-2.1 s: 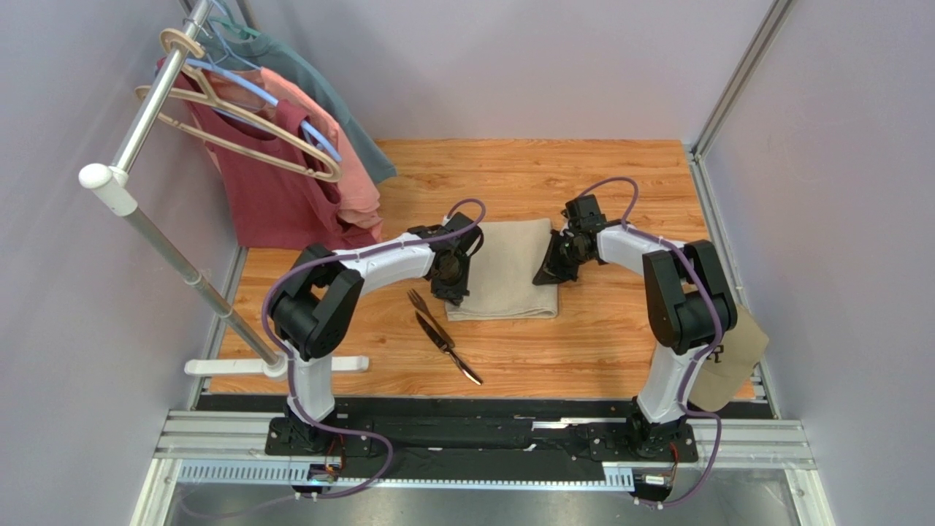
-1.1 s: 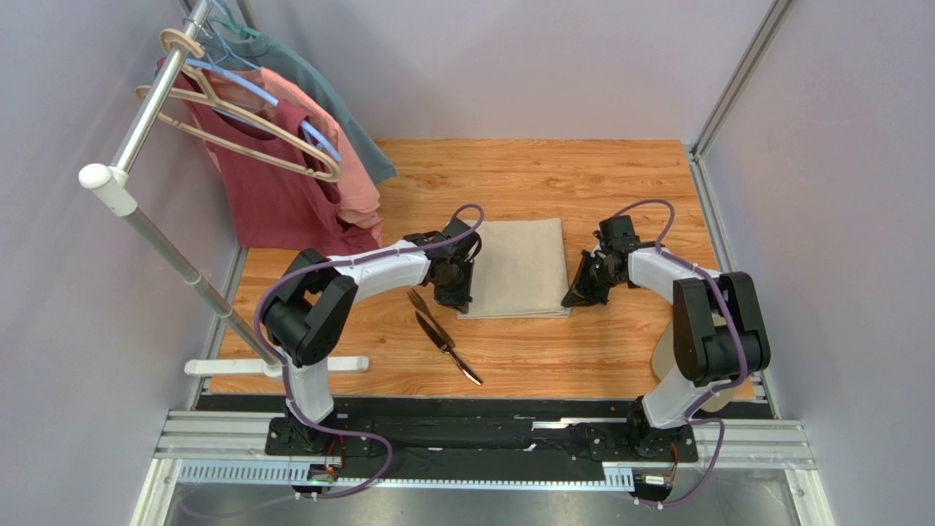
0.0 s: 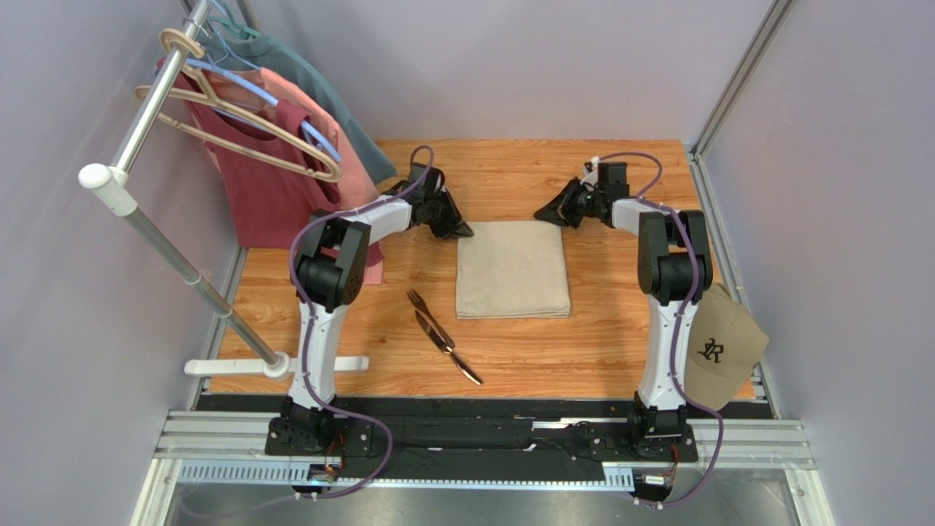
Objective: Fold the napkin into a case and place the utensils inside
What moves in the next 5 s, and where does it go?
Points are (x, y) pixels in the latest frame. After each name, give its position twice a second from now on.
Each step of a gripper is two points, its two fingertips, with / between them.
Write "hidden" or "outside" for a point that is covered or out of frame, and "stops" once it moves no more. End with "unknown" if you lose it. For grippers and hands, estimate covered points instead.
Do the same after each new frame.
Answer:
beige cloth napkin: (513, 269) (505, 265) (506, 266) (507, 266) (507, 266) (511, 268) (520, 273) (530, 276) stops
robot's left gripper: (470, 233)/(470, 233) (465, 227)/(466, 227) (464, 228)/(464, 228) (479, 229)/(480, 228) (515, 230)/(515, 230) (522, 230)/(523, 229) (518, 256)/(523, 254) (499, 262)/(506, 260) (470, 275)/(478, 274) (427, 267)/(432, 265) (428, 270)/(433, 268)
robot's right gripper: (538, 214)/(538, 214) (544, 200)/(552, 208) (543, 218)/(545, 222) (548, 207)/(556, 215) (552, 249)/(555, 252) (549, 253)/(558, 260) (554, 285)/(570, 298) (558, 294)/(576, 308) (532, 262)/(555, 264) (491, 327)/(499, 320) (492, 338)/(502, 328)

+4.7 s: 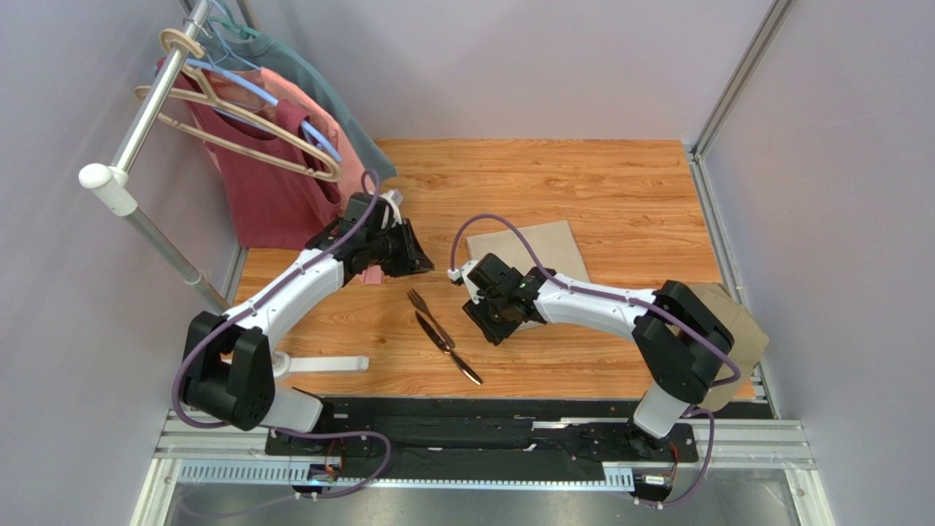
robot's left gripper: (427, 269)/(432, 267) (428, 271)/(433, 269) (429, 271)/(433, 270) (441, 270)/(445, 268) (484, 226)/(488, 224) (487, 230)/(491, 228) (489, 233)/(493, 231) (493, 236)/(497, 233) stops
robot's right gripper: (490, 339)/(499, 330) (493, 336)/(500, 328) (495, 327)/(495, 327) (522, 286)/(522, 286) (555, 245)/(555, 245) (557, 234)/(557, 234) (563, 229)/(563, 229) (565, 228)/(566, 228) (569, 225)/(575, 224) (563, 224)/(574, 224) (560, 229)/(568, 229)

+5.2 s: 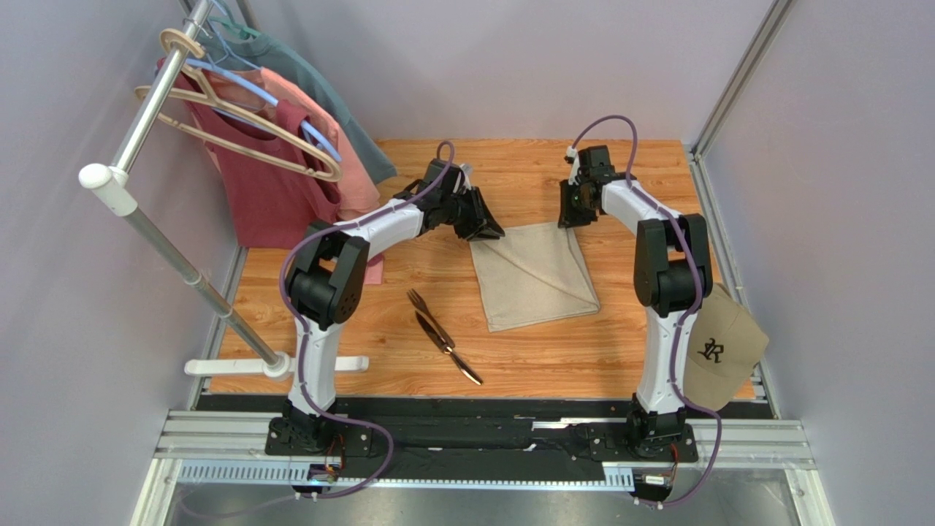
robot's left gripper: (500, 236)/(504, 234) (502, 232)/(506, 230) (503, 233)/(504, 232) (487, 233)/(488, 232) (482, 231)/(483, 230) (477, 237)/(477, 237) (494, 233)/(498, 231) (508, 242)/(508, 242) (501, 246)/(501, 246) (528, 262)/(528, 262) (516, 259)/(516, 259)
robot's right gripper: (562, 226)/(566, 226) (565, 220)/(565, 220) (569, 219)/(569, 219) (568, 219)/(568, 219) (563, 219)/(563, 219) (563, 220)/(563, 220) (562, 218)/(576, 220) (537, 247)/(544, 251) (554, 282)/(558, 285) (563, 279)/(568, 282) (576, 282)/(581, 287)

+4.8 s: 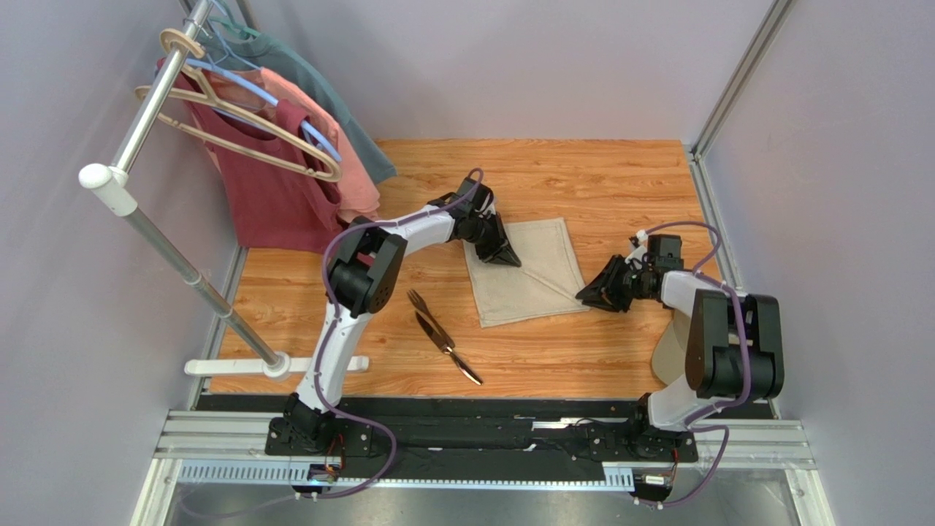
beige cloth napkin: (526, 275) (525, 273) (525, 273) (536, 268) (568, 251) (573, 248) (567, 257) (573, 273) stops
robot's left gripper: (519, 263)/(519, 263) (518, 258)/(518, 258) (516, 265)/(518, 264) (467, 205)/(474, 202) (480, 242)/(486, 241) (527, 232)/(527, 232) (519, 269)/(519, 269) (511, 263)/(527, 259) (493, 250)/(510, 247) (496, 254)/(513, 249) (503, 251)/(515, 246)
robot's right gripper: (578, 295)/(582, 299) (570, 285)/(576, 289) (568, 264)/(585, 269) (518, 302)/(525, 303) (591, 246)/(603, 250) (568, 249)/(577, 251) (575, 271)/(580, 272) (564, 272)/(578, 275) (515, 272)/(541, 268) (527, 279)/(555, 272) (529, 286)/(557, 280)

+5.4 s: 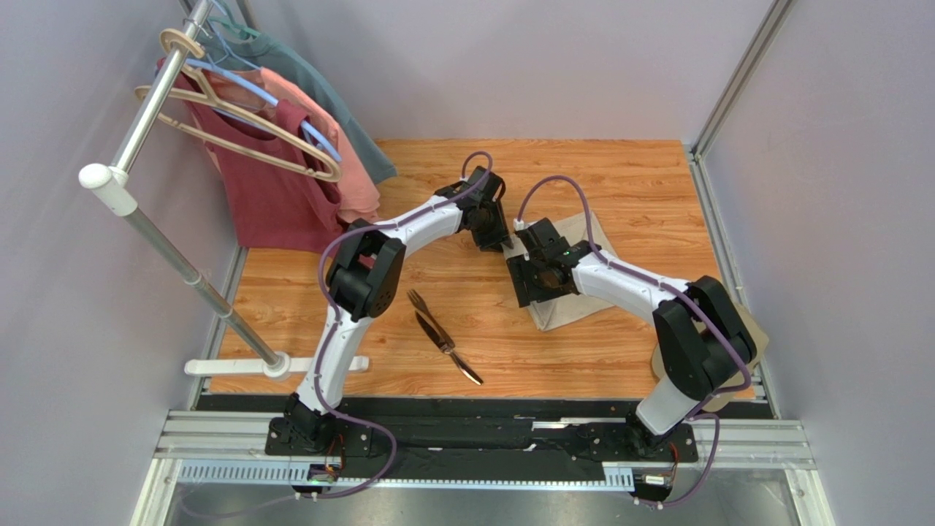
beige cloth napkin: (571, 272) (571, 272) (570, 273) (566, 277) (556, 281) (507, 272) (427, 231) (448, 265) (478, 278) (492, 278) (492, 278)
dark metal fork: (431, 319) (431, 319) (431, 319) (431, 319) (431, 319) (431, 319) (431, 319) (442, 332) (456, 338) (465, 342) (465, 342)
robot's left gripper: (503, 250)/(512, 247) (505, 250)/(512, 247) (506, 249)/(511, 247) (507, 247)/(507, 247) (499, 246)/(499, 246) (467, 219)/(467, 219) (419, 156)/(419, 156) (499, 234)/(499, 234) (529, 230)/(529, 230) (524, 223)/(554, 224) (524, 241)/(534, 242)
robot's right gripper: (521, 302)/(546, 295) (524, 309)/(539, 303) (529, 311)/(535, 309) (528, 310)/(528, 310) (515, 313)/(515, 313) (472, 288)/(472, 288) (415, 248)/(415, 248) (493, 293)/(493, 293) (522, 300)/(522, 300) (538, 300)/(554, 307) (555, 239)/(562, 242)

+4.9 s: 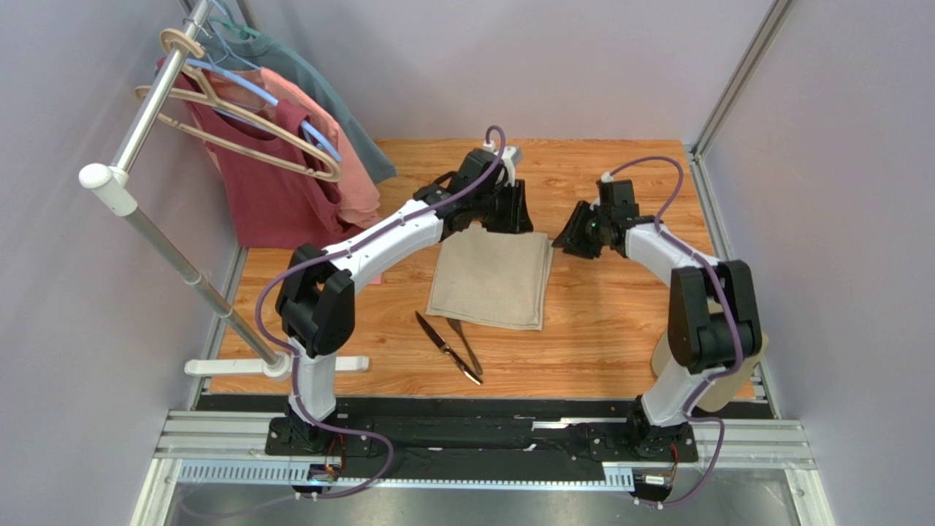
robot's left gripper: (523, 229)/(533, 230) (538, 284)/(551, 287) (525, 304)/(537, 308) (548, 219)/(557, 220) (536, 231)/(542, 231) (537, 235)/(548, 235) (543, 238)/(549, 237) (545, 241)/(545, 241) stops

